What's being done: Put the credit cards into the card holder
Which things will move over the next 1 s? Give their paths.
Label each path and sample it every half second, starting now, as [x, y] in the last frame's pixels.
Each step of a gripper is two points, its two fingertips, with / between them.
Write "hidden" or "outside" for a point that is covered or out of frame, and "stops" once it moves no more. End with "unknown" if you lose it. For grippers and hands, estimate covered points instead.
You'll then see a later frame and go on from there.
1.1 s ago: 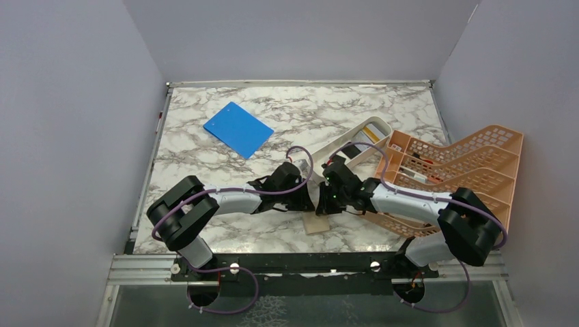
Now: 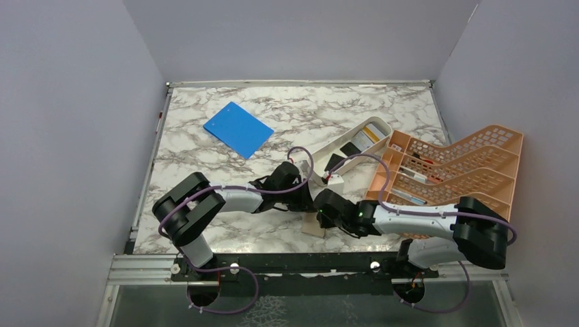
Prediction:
robot's left gripper: [316, 209]/[316, 209] [310, 197]/[315, 197] [262, 158]/[285, 163]
robot's right gripper: [319, 218]/[319, 218] [312, 211]/[324, 209] [324, 187]/[348, 185]

